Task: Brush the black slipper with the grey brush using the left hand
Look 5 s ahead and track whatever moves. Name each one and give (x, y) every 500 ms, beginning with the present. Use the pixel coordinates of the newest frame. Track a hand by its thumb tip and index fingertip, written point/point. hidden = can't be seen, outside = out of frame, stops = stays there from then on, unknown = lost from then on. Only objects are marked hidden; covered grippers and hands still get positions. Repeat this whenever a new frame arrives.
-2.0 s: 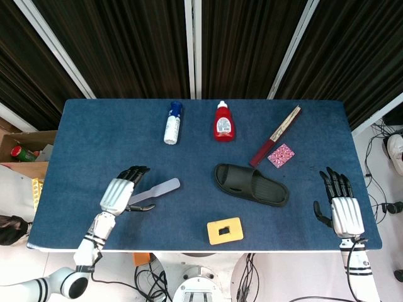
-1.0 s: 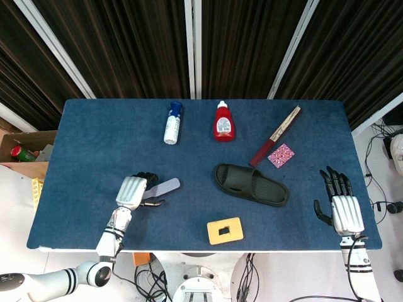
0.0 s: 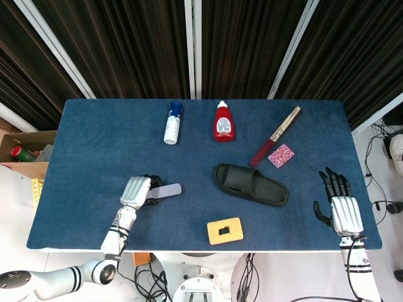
grey brush: (153, 193) (150, 188) (145, 186) (144, 184) (166, 175) (198, 171) (205, 170) (210, 174) (207, 170) (196, 158) (206, 166)
left robot hand: (160, 199)/(159, 183) (163, 193)/(157, 179) (158, 190)/(154, 176) (156, 188)/(155, 175) (174, 182)/(176, 167) (204, 179)/(207, 164) (208, 176)/(212, 164) (213, 181)/(219, 169) (210, 177)/(216, 164) (200, 165)/(205, 153) (209, 173)/(214, 161)
right robot hand: (315, 201)/(319, 171) (315, 201)/(318, 172) (314, 201)/(317, 172) (312, 201)/(315, 172) (303, 208)/(298, 181) (295, 212)/(286, 189) (290, 213)/(281, 191) stops

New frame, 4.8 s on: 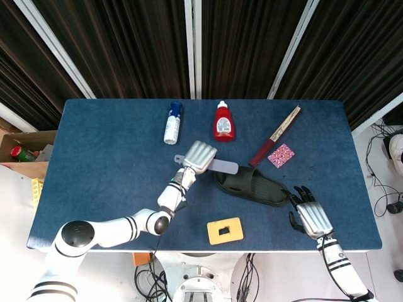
grey brush: (207, 164) (205, 169) (197, 163) (199, 165) (204, 174) (188, 165) (169, 156) (136, 169) (125, 180) (127, 184) (133, 185)
black slipper: (252, 185) (251, 185) (251, 184) (251, 184) (251, 184) (244, 184) (239, 184) stops
left robot hand: (210, 171)/(215, 159) (208, 175)/(214, 163) (200, 170)/(205, 158) (202, 172)/(207, 160) (207, 180)/(213, 168) (193, 172)/(198, 161) (174, 163)/(176, 151) (142, 175)/(143, 161) (130, 187)/(131, 172) (131, 190)/(134, 176) (136, 191)/(138, 177)
right robot hand: (290, 211)/(282, 190) (291, 211)/(282, 190) (291, 211)/(282, 190) (291, 211)/(282, 190) (291, 211)/(283, 190) (292, 211)/(282, 190) (291, 210)/(282, 185) (289, 201)/(285, 174) (289, 197)/(286, 169) stops

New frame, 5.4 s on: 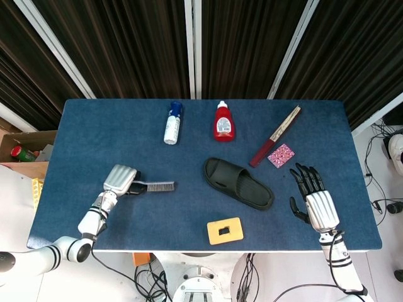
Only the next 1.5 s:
left robot hand: (144, 190)/(140, 174) (145, 188)/(143, 170) (144, 189)/(147, 165) (145, 192)/(145, 160)

